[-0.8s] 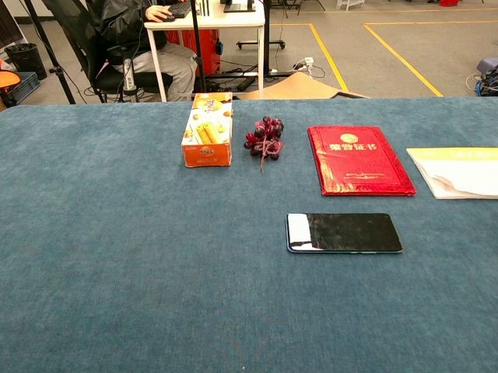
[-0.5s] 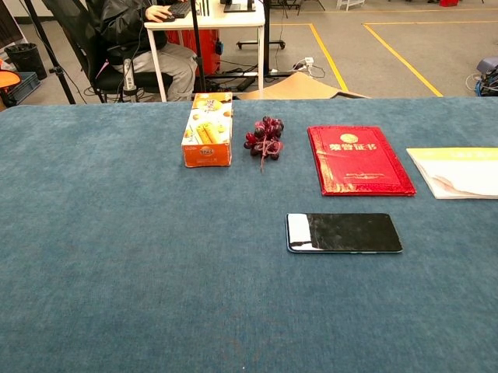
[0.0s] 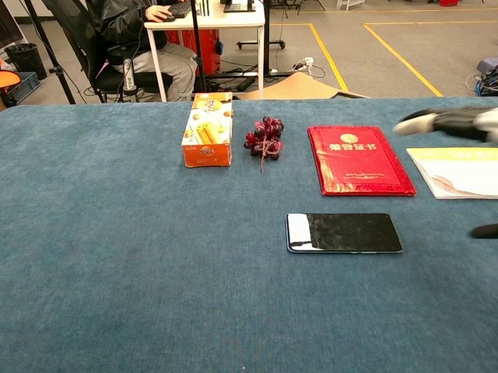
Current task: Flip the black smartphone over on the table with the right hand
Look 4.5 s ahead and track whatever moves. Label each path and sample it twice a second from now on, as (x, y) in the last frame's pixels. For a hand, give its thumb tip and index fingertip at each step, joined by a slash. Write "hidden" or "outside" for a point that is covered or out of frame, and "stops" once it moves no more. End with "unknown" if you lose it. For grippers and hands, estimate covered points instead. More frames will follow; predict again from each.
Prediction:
black smartphone with light blue back: (343, 233) (343, 233) (343, 233) (343, 233) (341, 227) (339, 227) (333, 237) (326, 238) (321, 234) (321, 240)
silver robot hand: (472, 232)/(395, 130) (383, 245)/(316, 170) (347, 258)/(288, 196) (347, 261)/(294, 204) (350, 249)/(306, 201) (345, 249)/(303, 210) (342, 245)/(306, 231) (336, 230)/(307, 229) (325, 196)/(299, 195) (316, 175)/(291, 174)

